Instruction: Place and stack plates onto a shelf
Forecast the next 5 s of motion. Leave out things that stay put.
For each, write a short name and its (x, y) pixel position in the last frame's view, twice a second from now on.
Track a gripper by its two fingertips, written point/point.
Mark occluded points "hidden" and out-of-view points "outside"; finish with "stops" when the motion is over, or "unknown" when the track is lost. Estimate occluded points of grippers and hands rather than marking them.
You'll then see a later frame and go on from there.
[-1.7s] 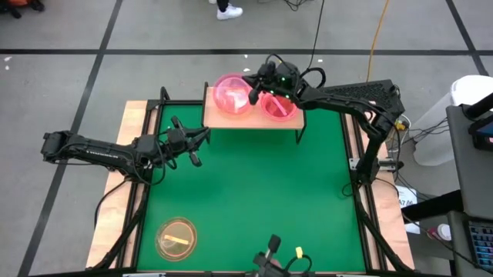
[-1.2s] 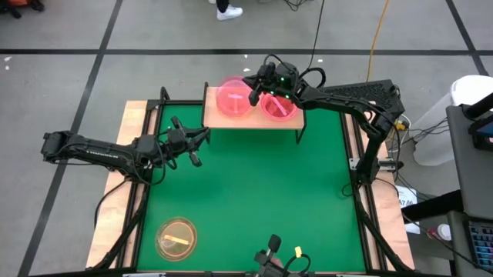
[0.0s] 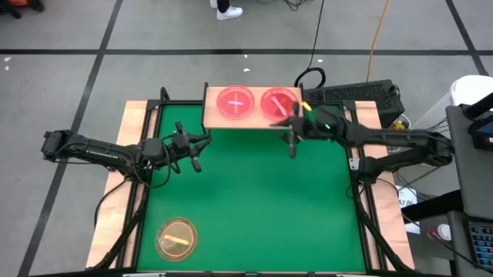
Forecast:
robot's left gripper: (211, 135)/(213, 138) (215, 142)/(216, 145) (210, 160)/(211, 163) (199, 194)/(199, 196) (187, 209)/(187, 212) (185, 220)/(185, 222) (186, 219)/(186, 222) (188, 217)/(188, 219) (189, 215)/(189, 217) (187, 215)/(187, 217) (185, 217)/(185, 219)
robot's right gripper: (266, 128)/(267, 123) (299, 139)/(299, 133) (301, 140)/(302, 134) stops

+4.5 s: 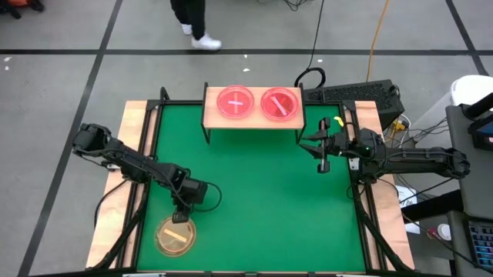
translucent orange plate: (175, 235) (173, 237) (173, 238) (173, 239) (173, 239) (173, 239) (173, 239) (174, 240) (192, 215) (220, 174) (240, 128)
robot's left gripper: (187, 215)/(187, 217) (185, 217)/(185, 219) (186, 219)/(185, 222) (183, 221)/(182, 224) (181, 221)/(180, 224) (181, 217)/(181, 220) (184, 218)/(183, 221) (183, 222)/(182, 225) (190, 215)/(190, 215) (219, 178)/(219, 178) (228, 117)/(228, 117)

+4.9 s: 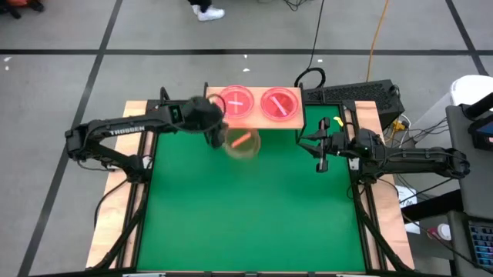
translucent orange plate: (242, 141) (234, 99) (231, 95) (233, 97) (233, 99) (234, 102) stops
robot's left gripper: (228, 129)/(228, 129) (219, 85)/(219, 85) (217, 85)/(217, 85) (217, 86)/(218, 87) (217, 86)/(218, 87) (215, 82)/(219, 86) (203, 80)/(207, 85) (188, 107)/(188, 108) (194, 126)/(194, 126) (173, 132)/(173, 132) (177, 141)/(177, 141)
robot's right gripper: (299, 142)/(300, 137) (299, 142)/(300, 137) (299, 142)/(300, 137) (299, 141)/(299, 136) (299, 141)/(299, 136) (299, 141)/(299, 136) (298, 142)/(299, 137) (312, 137)/(313, 132) (321, 136)/(323, 131) (329, 137)/(330, 132) (326, 138)/(327, 133)

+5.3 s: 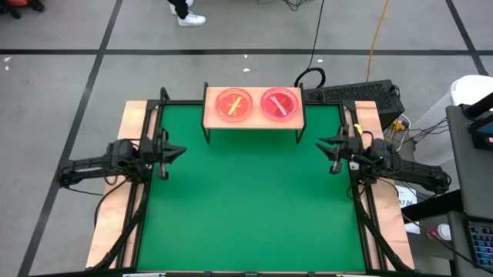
robot's left gripper: (185, 149)/(185, 149) (190, 152)/(190, 152) (192, 155)/(192, 155) stops

